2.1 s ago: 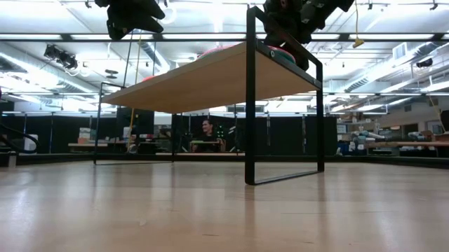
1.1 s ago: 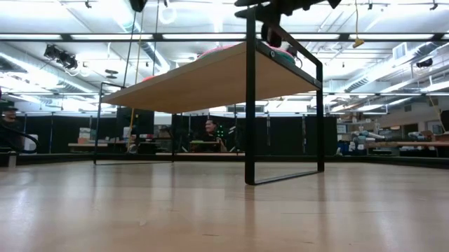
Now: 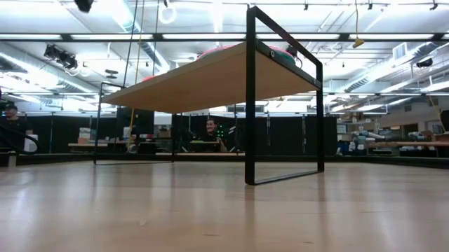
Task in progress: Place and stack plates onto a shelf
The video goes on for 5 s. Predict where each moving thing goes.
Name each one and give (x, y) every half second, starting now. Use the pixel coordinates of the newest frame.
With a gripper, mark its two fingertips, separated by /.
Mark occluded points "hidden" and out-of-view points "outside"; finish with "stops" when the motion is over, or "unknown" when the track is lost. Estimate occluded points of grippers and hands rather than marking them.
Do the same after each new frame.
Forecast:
robot's left gripper: outside (117, 14)/(116, 13) (113, 34)/(113, 33) (111, 39)/(111, 39) (109, 25)/(109, 24) (111, 18)/(110, 17) (101, 18)/(100, 17) (109, 23)/(109, 23) (120, 43)/(119, 42) (120, 62)/(119, 62) (120, 62)/(119, 62)
robot's right gripper: outside outside (355, 6)/(354, 6) (368, 23)/(367, 24) (374, 31)/(373, 32) (373, 30)/(372, 30) (373, 29)/(372, 30) (375, 25)/(374, 26) (374, 22)/(374, 23) (375, 25)/(374, 26) (363, 44)/(362, 44)

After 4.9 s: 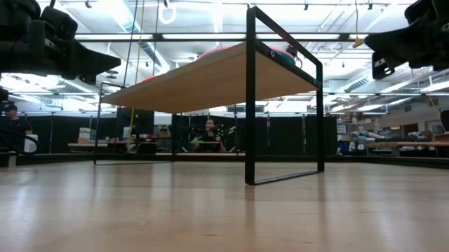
robot's right gripper: (366, 41)/(365, 42) (348, 59)/(347, 60) (346, 67)/(346, 68) stops

